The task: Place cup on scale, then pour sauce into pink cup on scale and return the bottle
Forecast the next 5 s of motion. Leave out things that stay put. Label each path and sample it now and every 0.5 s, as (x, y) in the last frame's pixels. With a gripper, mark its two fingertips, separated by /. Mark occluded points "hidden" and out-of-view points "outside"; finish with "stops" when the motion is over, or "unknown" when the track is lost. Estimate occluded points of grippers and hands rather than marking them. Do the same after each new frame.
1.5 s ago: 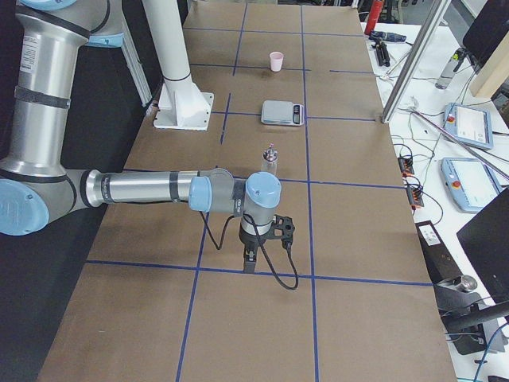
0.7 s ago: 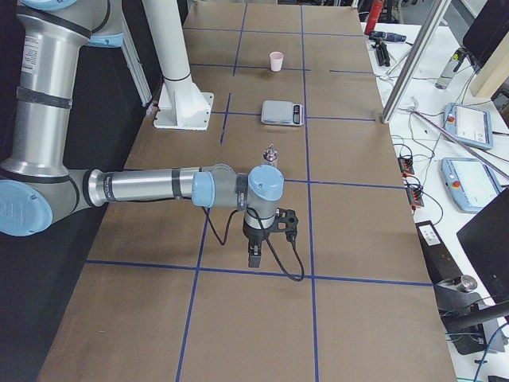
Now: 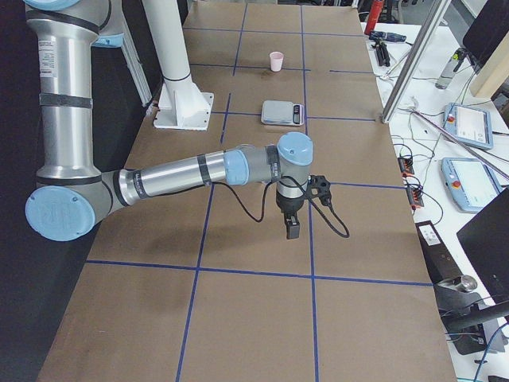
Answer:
pink cup: (276, 61) (276, 61) (276, 61) (276, 61) (276, 61) (276, 61) (276, 61) (279, 62) (283, 63) (286, 67) (287, 86)
left gripper: outside outside outside outside outside (278, 51)/(278, 49) (277, 54)/(277, 51) (279, 55)/(279, 53) (283, 56)/(283, 54) (287, 59)/(287, 56) (287, 78)/(287, 76)

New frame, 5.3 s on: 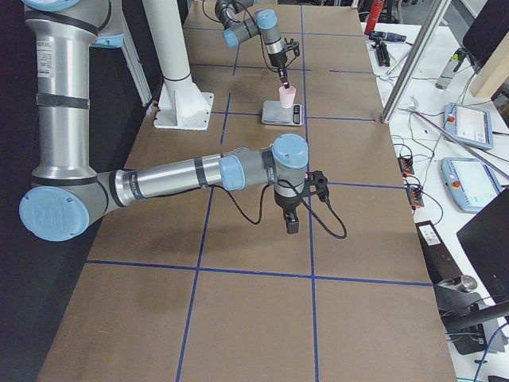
left gripper: (287, 89)/(287, 86) (285, 92)/(285, 89) (283, 92)/(283, 88) (281, 91)/(280, 87) (284, 75)/(283, 72) (295, 37)/(294, 34) outside outside outside outside outside
right gripper: (293, 233)/(293, 229) (293, 233)/(293, 229) (294, 232)/(294, 228) (294, 231)/(294, 227) (297, 222)/(297, 218) (301, 202)/(301, 198) (282, 177)/(284, 174) (263, 151)/(267, 149) (259, 155)/(264, 149) (259, 166)/(266, 155) (260, 174)/(267, 159)

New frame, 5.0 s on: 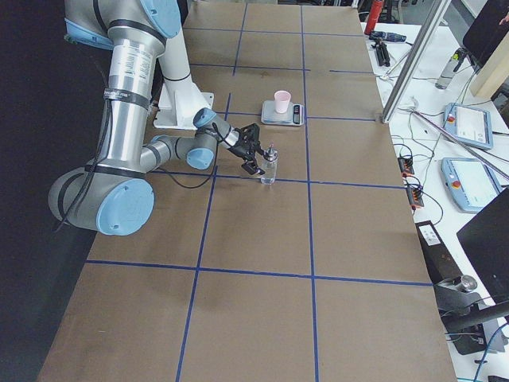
clear glass sauce bottle: (269, 167) (269, 167) (270, 167) (271, 167) (274, 162) (281, 149) (287, 138) (291, 130) (292, 124) (293, 119) (293, 114)
right gripper: (260, 174)/(267, 159) (264, 171)/(270, 156) (268, 171)/(273, 155) (271, 170)/(275, 155) (276, 164)/(279, 149) (283, 150)/(284, 136) (290, 137)/(290, 124) (294, 127)/(294, 116) (291, 121)/(296, 111) (288, 114)/(299, 107) (287, 111)/(298, 103)

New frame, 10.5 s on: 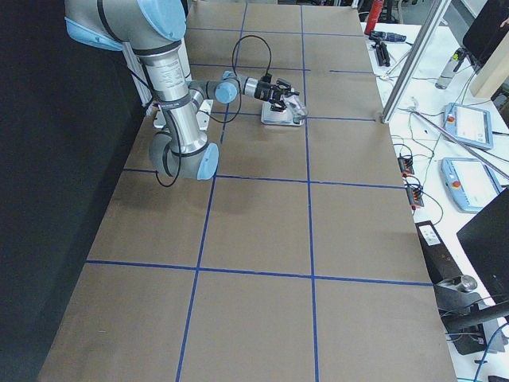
clear glass sauce bottle: (293, 106) (294, 105) (294, 105) (294, 105) (294, 105) (292, 106) (288, 106) (289, 105) (286, 119) (282, 136) (281, 147)
right gripper: (285, 108)/(298, 94) (285, 107)/(299, 93) (285, 106)/(299, 93) (286, 105)/(299, 92) (286, 103)/(300, 92) (288, 102)/(296, 91) (292, 101)/(290, 90) (291, 102)/(291, 90) (289, 118)/(290, 105) (285, 138)/(287, 123) (284, 150)/(285, 135)

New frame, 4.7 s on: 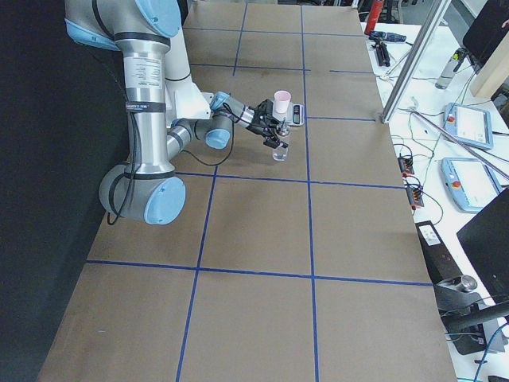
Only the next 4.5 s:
clear glass sauce bottle: (281, 143) (281, 149) (282, 155) (281, 157) (281, 159) stops
right gripper: (284, 146)/(285, 131) (284, 153)/(285, 137) (284, 158)/(285, 143) (284, 160)/(285, 144) (283, 162)/(285, 146) (281, 162)/(285, 146) (280, 163)/(286, 146) (278, 164)/(286, 146) (276, 167)/(283, 148) (274, 169)/(281, 149)

